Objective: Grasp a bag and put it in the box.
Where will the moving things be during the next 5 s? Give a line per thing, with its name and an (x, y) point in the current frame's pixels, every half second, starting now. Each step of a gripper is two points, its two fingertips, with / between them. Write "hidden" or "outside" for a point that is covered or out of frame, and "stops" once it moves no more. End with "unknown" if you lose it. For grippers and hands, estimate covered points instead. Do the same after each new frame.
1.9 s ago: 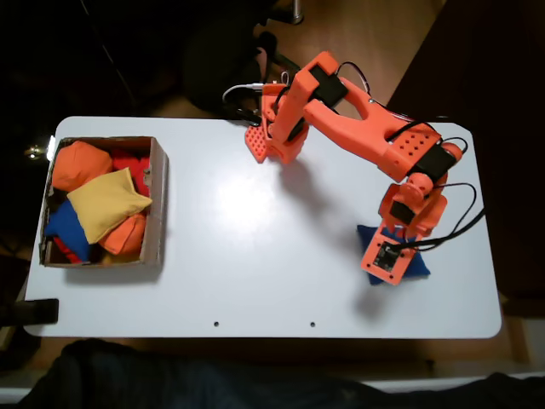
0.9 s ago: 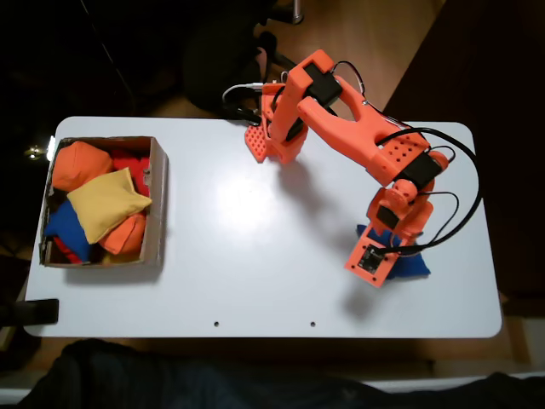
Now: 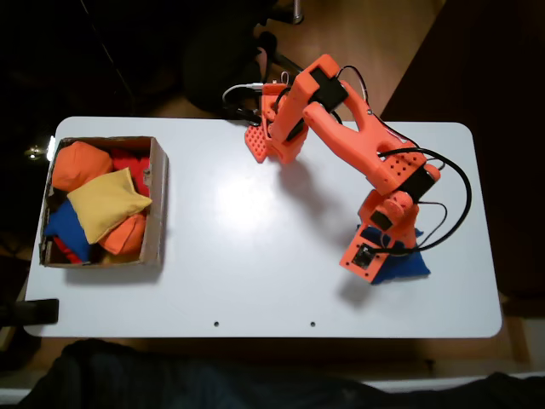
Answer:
gripper: (370, 229)/(406, 250) (369, 228)/(412, 253) (371, 229)/(411, 258) (371, 221)/(404, 258) (382, 217)/(416, 254) (377, 222)/(406, 261) (375, 229)/(401, 268) (378, 233)/(405, 272) (382, 237)/(403, 267) (387, 242)/(397, 256) (389, 242)/(392, 247)

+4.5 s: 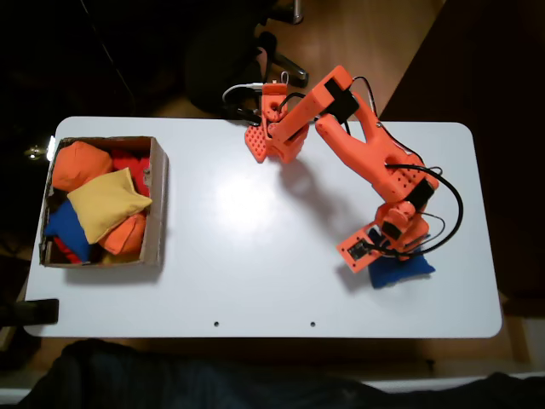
blue bean bag: (398, 257) (399, 256) (393, 250) (402, 250) (390, 252) (364, 255) (330, 252) (285, 239) (239, 227) (198, 204) (156, 183)
gripper: (387, 242)/(397, 256) (389, 242)/(392, 247) (391, 239)/(394, 243) (403, 237)/(405, 240) (401, 242)/(404, 246) (372, 244)/(375, 248) (330, 237)/(332, 240) (289, 227)/(289, 230) (244, 212)/(243, 215) (201, 192)/(198, 194) (170, 170)/(166, 172)

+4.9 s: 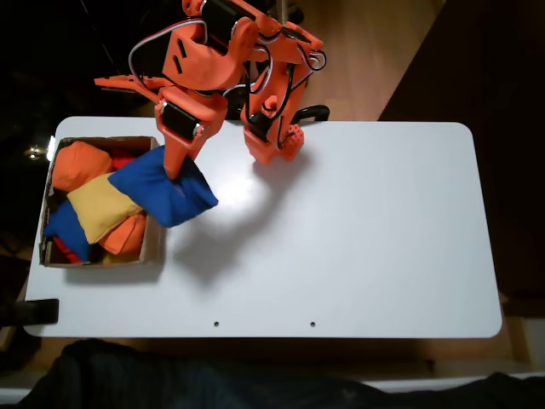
blue bean bag: (164, 186) (125, 170) (95, 162) (83, 162) (80, 162) (83, 163) (85, 164) (90, 168) (101, 166) (113, 165) (113, 164)
gripper: (176, 175)/(172, 177) (140, 156)/(136, 157) (109, 156)/(104, 156) (92, 154)/(86, 154) (91, 156)/(86, 157) (91, 157)/(87, 158) (96, 157)/(91, 159) (109, 161)/(90, 168) (114, 162)/(93, 170) (125, 162)/(103, 170) (141, 161)/(121, 170)

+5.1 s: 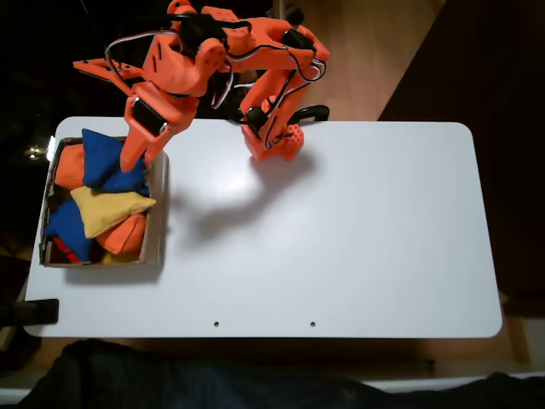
gripper: (145, 163)/(126, 172) (175, 174)/(161, 183) (208, 186)/(197, 194) (248, 199)/(242, 208) (270, 218)/(267, 231) (274, 231)/(272, 245) (276, 227)/(275, 240) (274, 223)/(273, 236) (272, 216)/(272, 229) (272, 210)/(271, 222) (270, 207)/(269, 220)

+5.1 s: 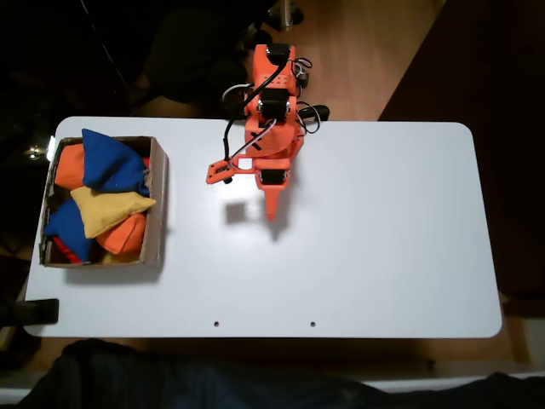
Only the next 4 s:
gripper: (270, 207)/(269, 220) (270, 207)/(269, 220) (270, 207)/(269, 220) (270, 207)/(269, 220) (269, 207)/(269, 214) (269, 206)/(269, 206) stops

